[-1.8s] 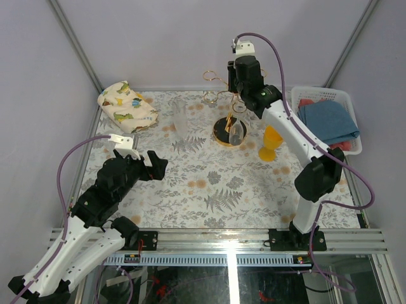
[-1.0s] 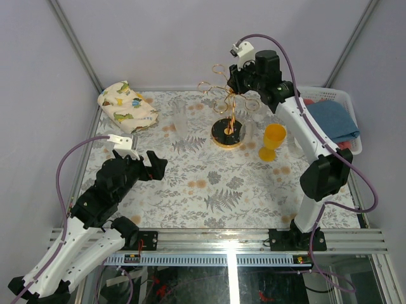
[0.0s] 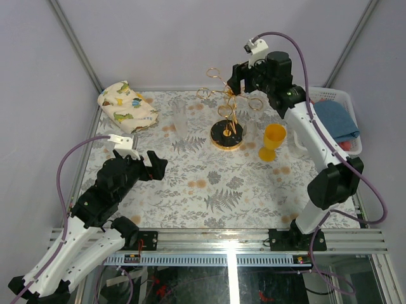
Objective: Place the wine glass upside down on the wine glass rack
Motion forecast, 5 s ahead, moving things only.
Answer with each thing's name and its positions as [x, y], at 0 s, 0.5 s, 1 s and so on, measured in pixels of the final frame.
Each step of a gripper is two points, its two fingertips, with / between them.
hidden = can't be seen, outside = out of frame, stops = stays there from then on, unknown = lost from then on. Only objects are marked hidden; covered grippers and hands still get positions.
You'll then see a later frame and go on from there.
gold wine glass rack: [230, 111] [230, 111] [230, 111] [229, 111] [226, 109] [223, 106] stops
clear wine glass: [252, 121] [252, 121] [252, 121] [252, 121] [251, 116] [249, 109] [247, 106] stops
robot's right gripper: [227, 83]/[244, 74] [221, 71]/[242, 68] [223, 82]/[240, 81] [229, 82]/[235, 81] [227, 81]/[234, 79] [216, 79]/[221, 76] [213, 81]/[229, 71] [240, 83]/[265, 75] [252, 117]/[277, 113] [260, 140]/[285, 138] [260, 155]/[284, 154]

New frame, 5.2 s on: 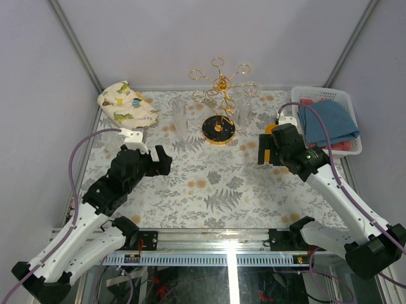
robot's left gripper: [149, 157]/[172, 158] [159, 140]/[182, 140] [162, 128]/[186, 128] [161, 127]/[184, 127] [144, 142]/[169, 143] [146, 154]/[170, 155] [144, 145]/[168, 146] stops
robot's right gripper: [261, 157]/[285, 157] [258, 164]/[281, 164] [257, 168]/[279, 167] [261, 159]/[284, 160] [266, 150]/[289, 151] [265, 139]/[287, 140] [265, 133]/[287, 134] [263, 135]/[285, 135] [266, 135]/[289, 136] [266, 137]/[288, 137] [263, 138]/[285, 137]

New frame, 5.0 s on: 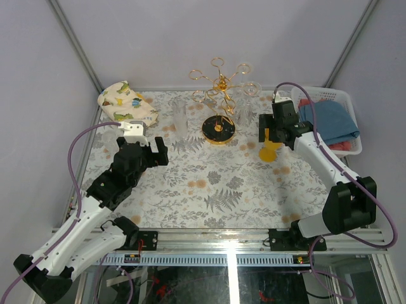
yellow wine glass: [271, 141] [267, 142] [263, 142] [263, 141] [262, 141] [261, 140] [258, 142] [256, 143] stops
robot's right gripper: [264, 137]/[286, 137] [260, 141]/[281, 140] [254, 142]/[276, 140] [255, 139]/[276, 136] [255, 138]/[276, 133] [252, 138]/[272, 133] [251, 143]/[272, 138] [247, 147]/[267, 141] [248, 142]/[268, 137] [246, 134]/[266, 129] [243, 138]/[263, 131]

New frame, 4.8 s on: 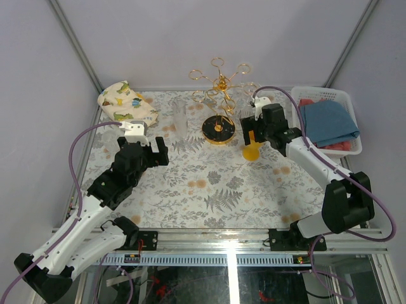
yellow wine glass: [254, 141] [251, 143] [240, 149] [224, 159] [210, 167] [206, 168] [206, 168] [206, 168] [206, 167] [205, 165] [206, 163]
robot's right gripper: [244, 137]/[264, 130] [240, 140]/[259, 133] [231, 148]/[249, 138] [217, 159]/[233, 146] [200, 177]/[214, 161] [206, 175]/[222, 160] [213, 186]/[227, 171] [211, 190]/[223, 176] [201, 179]/[212, 167] [201, 172]/[207, 167] [204, 170]/[205, 168]

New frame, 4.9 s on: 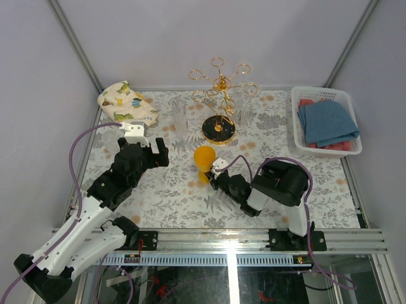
yellow wine glass: [205, 163] [214, 157] [224, 146] [220, 136] [216, 134] [214, 141] [211, 145] [199, 147] [197, 159] [205, 179] [208, 191]
robot's left gripper: [143, 148]/[167, 148] [144, 151]/[168, 150] [162, 151]/[181, 149] [180, 143]/[192, 141] [188, 144]/[193, 143] [193, 143]/[193, 143] [189, 142]/[189, 142] [171, 137]/[171, 137] [166, 144]/[166, 144] [185, 158]/[185, 158] [192, 165]/[192, 165]
robot's right gripper: [204, 170]/[205, 168] [206, 169]/[207, 168] [211, 150]/[213, 149] [203, 139]/[204, 138] [198, 140]/[200, 138] [196, 142]/[198, 140] [206, 165]/[215, 153] [230, 174]/[241, 167] [243, 164]/[259, 157] [234, 172]/[247, 159] [228, 177]/[237, 160]

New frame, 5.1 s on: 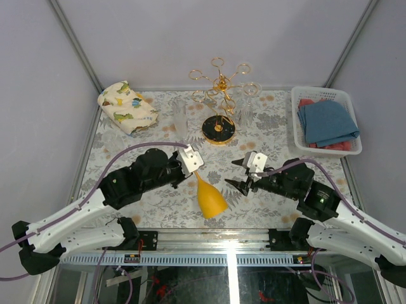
yellow wine glass: [209, 194] [210, 210] [206, 216] [201, 219] [201, 213] [203, 198] [205, 186] [204, 185] [206, 182] [211, 173] [219, 158]
robot's left gripper: [195, 168]/[195, 168] [203, 181]/[203, 181] [205, 188]/[205, 188] [205, 189]/[205, 191] [197, 170]/[201, 182] [194, 166]/[202, 176] [211, 165]/[216, 170] [218, 165]/[220, 167] [219, 166]/[220, 166] [219, 158]/[219, 159] [228, 136]/[229, 136]
robot's right gripper: [225, 179]/[231, 162] [215, 191]/[216, 175] [211, 192]/[211, 181] [208, 190]/[208, 190] [211, 184]/[211, 184] [224, 166]/[224, 166] [224, 161]/[224, 161] [224, 160]/[224, 160] [226, 163]/[227, 159] [241, 169]/[246, 160] [248, 176]/[254, 168]

